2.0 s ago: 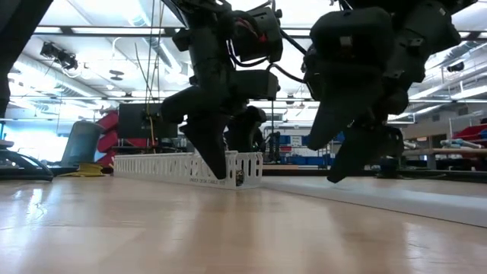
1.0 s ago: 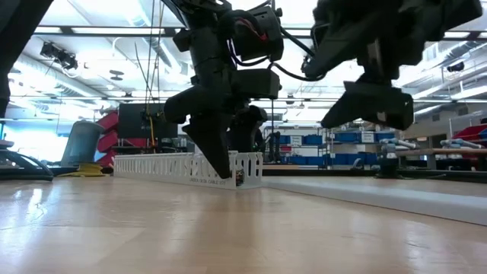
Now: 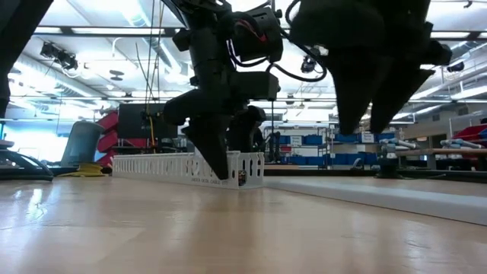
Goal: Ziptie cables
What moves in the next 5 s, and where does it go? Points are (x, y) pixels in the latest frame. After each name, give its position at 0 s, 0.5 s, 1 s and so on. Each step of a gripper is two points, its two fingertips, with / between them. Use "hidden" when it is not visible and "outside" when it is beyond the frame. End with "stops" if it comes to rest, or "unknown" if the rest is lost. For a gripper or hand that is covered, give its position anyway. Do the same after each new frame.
robot's left gripper: (247, 171)/(226, 176) (246, 171)/(226, 176) (246, 171)/(226, 176) (247, 171)/(227, 176) (252, 169)/(233, 175) (253, 169)/(232, 175) (257, 166)/(228, 173) (249, 168)/(228, 172) (250, 167)/(229, 171) (253, 166)/(233, 171) (253, 166)/(234, 171)
robot's right gripper: (349, 134)/(374, 132) (325, 130)/(354, 133) (339, 135)/(372, 139) (342, 185)/(390, 185) (363, 202)/(401, 200) (375, 204)/(402, 201) (374, 204)/(397, 200) (370, 203)/(392, 199) (379, 196)/(402, 192) (378, 166)/(394, 166) (362, 168)/(384, 167)

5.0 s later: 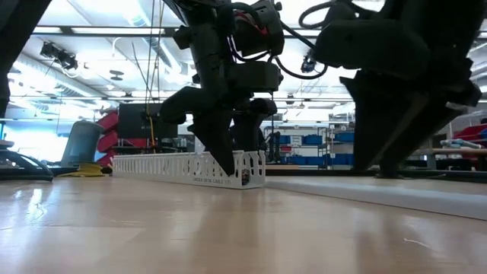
robot's right gripper: (362, 168)/(384, 167) (349, 183)/(384, 180) (363, 208)/(398, 205) (377, 213)/(399, 211) (375, 188)/(391, 187) (378, 182)/(388, 182) (359, 181)/(386, 186) (354, 185)/(387, 190) (358, 202)/(394, 204) (410, 209)/(431, 199) (399, 210)/(419, 201)

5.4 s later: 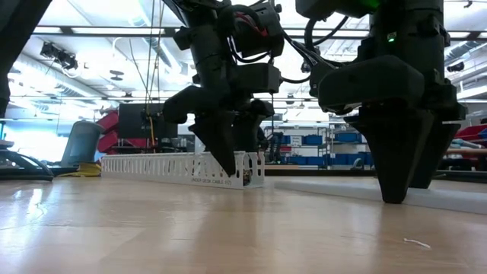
long white duct cover: (397, 195) (397, 193) (398, 183) (394, 179) (379, 162) (372, 155) stops
robot's right gripper: (404, 209)/(421, 201) (404, 209)/(421, 201) (394, 188)/(411, 183) (396, 183)/(410, 180) (367, 156)/(379, 156) (352, 157)/(362, 157) (360, 158)/(369, 159) (366, 159)/(374, 159) (368, 159)/(376, 160) (366, 159)/(375, 161) (365, 159)/(372, 161)

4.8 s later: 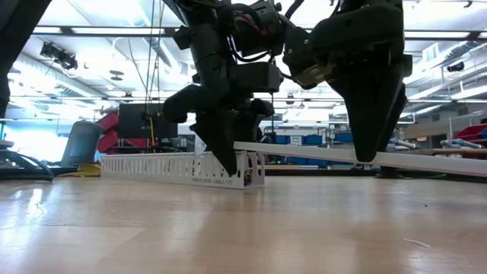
robot's left gripper: (252, 167)/(235, 170) (251, 167)/(236, 170) (253, 167)/(232, 171) (249, 167)/(226, 174) (245, 162)/(223, 168) (247, 154)/(229, 155) (245, 154)/(228, 156) (247, 154)/(230, 156) stops

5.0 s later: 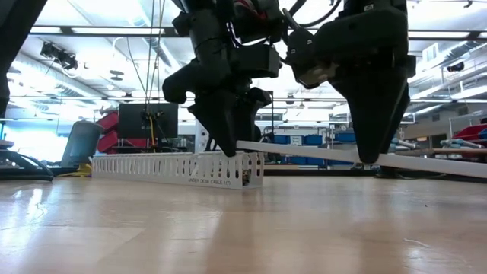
white slotted cable duct: (183, 169) (173, 168) (172, 168) (172, 168) (169, 168) stops
long white duct cover: (375, 159) (387, 170) (388, 169) (376, 167) (374, 180) (373, 191) stops
robot's left gripper: (249, 153)/(233, 154) (247, 150)/(235, 157) (250, 144)/(239, 150) (256, 114)/(248, 113) (239, 95)/(234, 89) (232, 110)/(228, 102) (235, 109)/(229, 103) (234, 110)/(229, 102) (239, 105)/(236, 99) (232, 114)/(231, 113) (216, 129)/(218, 118)
robot's right gripper: (368, 160)/(375, 161) (384, 172)/(392, 169) (392, 174)/(399, 169) (365, 169)/(379, 164) (348, 185)/(364, 180) (349, 185)/(365, 177) (333, 170)/(351, 165) (379, 104)/(394, 106) (367, 127)/(372, 137) (342, 116)/(351, 127) (343, 120)/(349, 132)

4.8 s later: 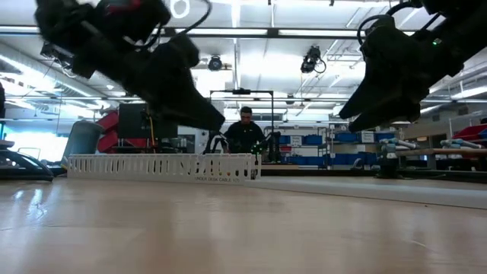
robot's left gripper: (221, 129)/(223, 122) (214, 132)/(215, 127) (223, 137)/(219, 135) (235, 117)/(229, 118) (235, 117)/(233, 115) (238, 137)/(235, 136) (231, 149)/(226, 146) (231, 150)/(226, 149) (260, 119)/(261, 112) (260, 119)/(263, 111) (248, 137)/(252, 133)
robot's right gripper: (341, 115)/(349, 126) (338, 124)/(343, 135) (329, 123)/(335, 132) (329, 124)/(334, 132) (329, 124)/(334, 131) stops

